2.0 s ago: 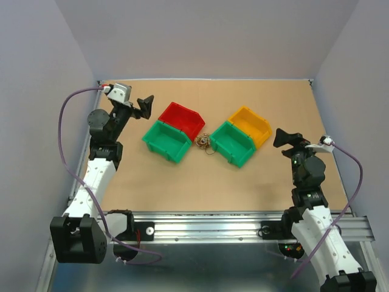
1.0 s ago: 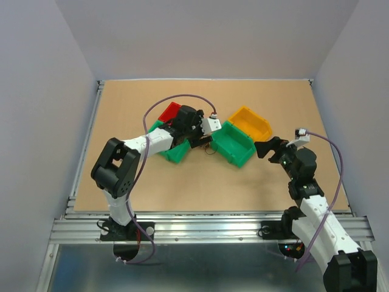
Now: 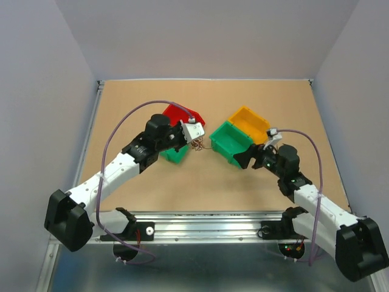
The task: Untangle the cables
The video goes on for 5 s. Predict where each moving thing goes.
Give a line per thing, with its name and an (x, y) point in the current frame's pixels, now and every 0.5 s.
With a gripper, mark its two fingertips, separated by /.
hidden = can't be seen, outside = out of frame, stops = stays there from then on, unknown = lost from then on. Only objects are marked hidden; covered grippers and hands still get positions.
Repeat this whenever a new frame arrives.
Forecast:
green bin: (232, 144) (232, 144) (239, 140) (248, 135) stops
yellow bin: (250, 127) (250, 127) (261, 129) (275, 131) stops
tangled bundle of thin cables: (198, 143) (194, 155) (194, 159) (196, 160) (196, 163) (197, 163) (195, 166) (192, 143) (211, 140) (217, 168) (211, 178)
thin red cable: (198, 143) (194, 155) (194, 159) (196, 160) (196, 163) (197, 163) (195, 166) (192, 143) (213, 140) (220, 168) (214, 177)
thin red cable: (198, 143) (194, 155) (194, 159) (196, 160) (196, 163) (197, 163) (195, 166) (192, 143) (213, 140) (220, 168) (214, 177)
robot's left gripper: (192, 135)/(192, 135) (191, 148)/(192, 149) (193, 151)/(194, 152) (194, 151)/(195, 152) (195, 154)/(195, 154) (196, 153)/(196, 153) (197, 155)/(197, 156) (167, 125)/(167, 125) (158, 120)/(159, 120) (183, 139)/(190, 157) (204, 150)/(207, 171)
robot's right gripper: (233, 155)/(246, 152) (226, 154)/(237, 150) (236, 144)/(238, 144) (230, 129)/(248, 127) (219, 154)/(228, 146) (205, 174)/(210, 162) (200, 164)/(200, 164) (213, 150)/(213, 150) (264, 142)/(264, 142) (235, 156)/(235, 156) (226, 159)/(226, 159)

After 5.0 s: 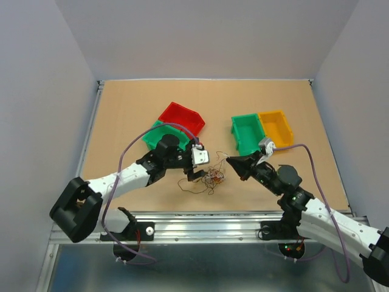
tangled bundle of thin cables: (210, 178) (216, 176) (210, 152) (207, 157) (206, 165) (208, 160) (210, 154) (214, 146) (212, 155) (204, 169) (203, 172)
thin red cable: (213, 177) (220, 175) (210, 152) (208, 157) (208, 166) (210, 161) (213, 156) (212, 146) (210, 156) (207, 171) (207, 175)
thin red cable: (213, 177) (220, 175) (210, 151) (207, 155) (206, 163) (207, 157) (209, 152) (205, 144) (205, 153) (203, 165) (203, 169)
robot's left gripper: (205, 151)/(208, 171) (219, 164)/(219, 166) (204, 141)/(204, 141) (202, 145)/(202, 145) (204, 157)/(204, 157) (193, 145)/(193, 145) (191, 141)/(191, 141) (183, 133)/(184, 134) (188, 139)/(189, 141) (200, 158)/(200, 159) (200, 158)/(201, 160)
robot's right gripper: (226, 159)/(226, 159) (227, 157)/(227, 157) (254, 150)/(254, 150) (237, 159)/(248, 155) (213, 166)/(222, 157) (213, 151)/(213, 151) (233, 148)/(233, 148) (259, 147)/(259, 147) (229, 164)/(236, 160) (210, 167)/(217, 158) (207, 168)/(209, 164)

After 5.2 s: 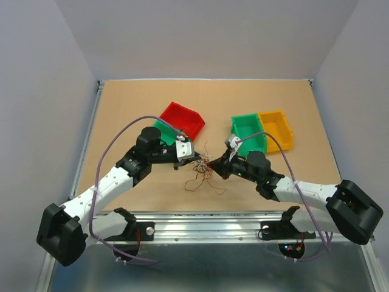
tangled bundle of thin cables: (203, 171) (200, 165) (195, 172) (193, 175) (192, 174) (191, 173) (196, 180) (197, 189) (197, 192) (197, 187) (194, 183)
thin red cable: (207, 175) (207, 169) (200, 178) (198, 181) (196, 180) (196, 179) (197, 180) (196, 184) (196, 184) (196, 178) (196, 155)
thin red cable: (204, 168) (201, 163) (194, 171) (192, 173) (191, 172) (191, 172) (195, 178) (196, 188) (195, 191) (195, 186) (193, 180)
robot's left gripper: (201, 156)/(201, 157) (194, 142)/(197, 149) (196, 147)/(199, 158) (195, 147)/(198, 162) (185, 136)/(192, 150) (186, 136)/(193, 150) (194, 144)/(197, 162) (202, 152)/(200, 173) (187, 140)/(193, 159) (202, 156)/(201, 172) (210, 166)/(209, 169)
robot's right gripper: (206, 164)/(206, 164) (232, 150)/(232, 150) (219, 165)/(226, 160) (200, 192)/(206, 181) (198, 203)/(207, 190) (208, 197)/(208, 197) (202, 169)/(202, 169) (194, 158)/(194, 158) (199, 151)/(199, 151) (200, 148)/(200, 148) (193, 115)/(193, 115)

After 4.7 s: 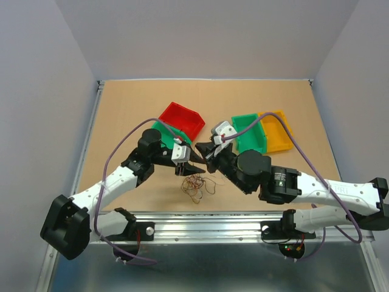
thin red cable: (196, 175) (196, 141) (228, 92) (320, 68) (261, 104) (226, 125) (250, 101) (252, 87) (261, 85) (261, 105) (253, 121)
robot's left gripper: (207, 163)/(206, 171) (210, 165)/(209, 168) (210, 167)/(210, 170) (213, 171)/(213, 174) (200, 140)/(203, 152) (184, 128)/(191, 140) stops
robot's right gripper: (196, 142)/(196, 142) (200, 89)/(200, 89) (270, 12)/(270, 12) outside (326, 37)/(326, 37) (236, 61)/(236, 61) (265, 49)/(265, 49) (268, 35)/(268, 35) (278, 22)/(278, 22) (278, 56)/(278, 56) (260, 80)/(260, 80)

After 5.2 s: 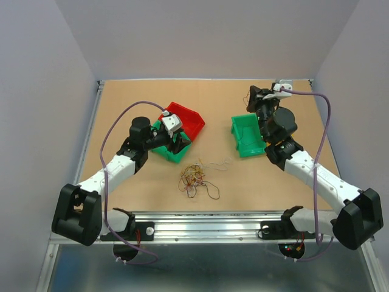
thin red cable: (250, 125) (248, 129) (249, 134) (249, 134) (248, 135) stops
thin red cable: (193, 179) (193, 179) (193, 179) (193, 179) (193, 179) (193, 179) (193, 179) (193, 179) (193, 179) (193, 179) (198, 169)
robot's left gripper: (184, 130)/(191, 141) (184, 131)/(191, 143) (184, 131)/(191, 143) (184, 132)/(191, 144) (184, 132)/(191, 144) (184, 133)/(191, 145) (186, 135)/(192, 147) (200, 151)/(203, 164) (206, 164)/(207, 176) (204, 174)/(204, 175) (206, 164)/(206, 164)
robot's right gripper: (251, 85)/(251, 85) (237, 99)/(237, 99) (258, 115)/(258, 115) (257, 132)/(257, 132) (246, 126)/(246, 126) (245, 128)/(249, 129) (244, 114)/(258, 118) (239, 139)/(252, 140) (240, 142)/(254, 142) (241, 142)/(255, 142) (225, 154)/(235, 148)

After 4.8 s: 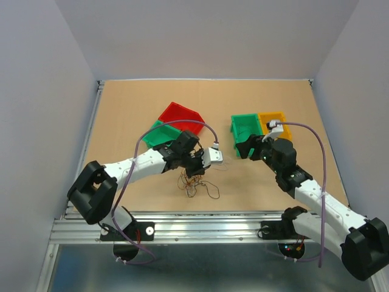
tangled bundle of thin cables: (194, 181) (202, 163) (206, 163) (207, 158) (197, 160) (199, 162) (201, 164) (203, 164) stops
thin red cable: (193, 178) (205, 157) (215, 147) (209, 134) (191, 117) (198, 125) (206, 132) (213, 127) (219, 121) (229, 118) (243, 120)
robot's left gripper: (204, 173)/(204, 173) (214, 144)/(214, 144) (225, 135)/(225, 135) (218, 117)/(218, 117) (191, 94)/(191, 94) (210, 110)/(210, 110) (211, 115)/(211, 115) (180, 95)/(180, 95) (211, 106)/(211, 106) (235, 109)/(235, 109) (249, 106)/(249, 106)
robot's right gripper: (235, 144)/(248, 143) (220, 162)/(225, 151) (209, 163)/(215, 152) (207, 152)/(207, 152) (210, 149)/(211, 148) (203, 162)/(210, 146) (201, 142)/(201, 142) (211, 148)/(211, 148) (217, 150)/(229, 138) (257, 137)/(272, 139) (264, 139)/(279, 142)

